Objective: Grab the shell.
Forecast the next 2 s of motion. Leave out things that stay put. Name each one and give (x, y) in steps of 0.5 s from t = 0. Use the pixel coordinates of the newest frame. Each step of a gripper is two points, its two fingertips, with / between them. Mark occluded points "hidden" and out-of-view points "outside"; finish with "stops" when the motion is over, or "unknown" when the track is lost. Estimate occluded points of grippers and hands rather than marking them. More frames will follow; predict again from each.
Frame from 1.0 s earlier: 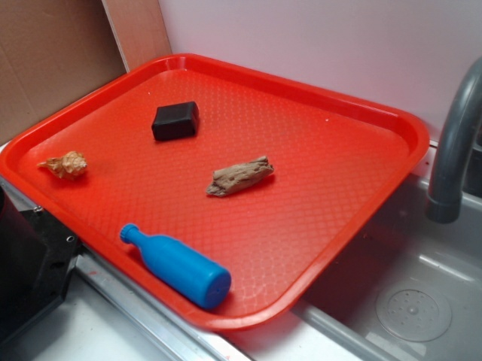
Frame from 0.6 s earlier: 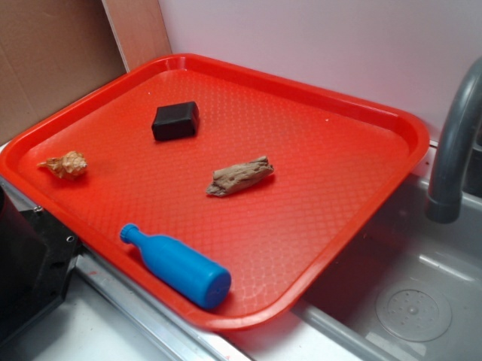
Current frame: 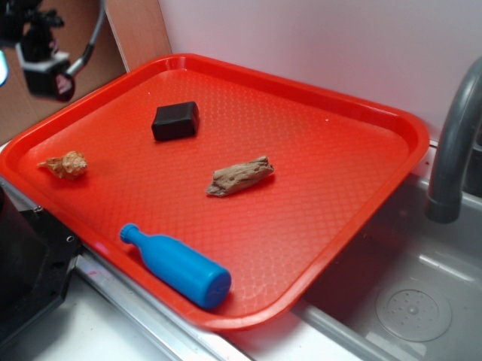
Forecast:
orange spiral seashell: (68, 165) (68, 165) (68, 168) (78, 154) (71, 102)
robot's right gripper: (4, 79)/(58, 91) (8, 144)/(70, 135) (50, 176)/(107, 161) (69, 178)/(111, 169) (69, 138)/(109, 135)

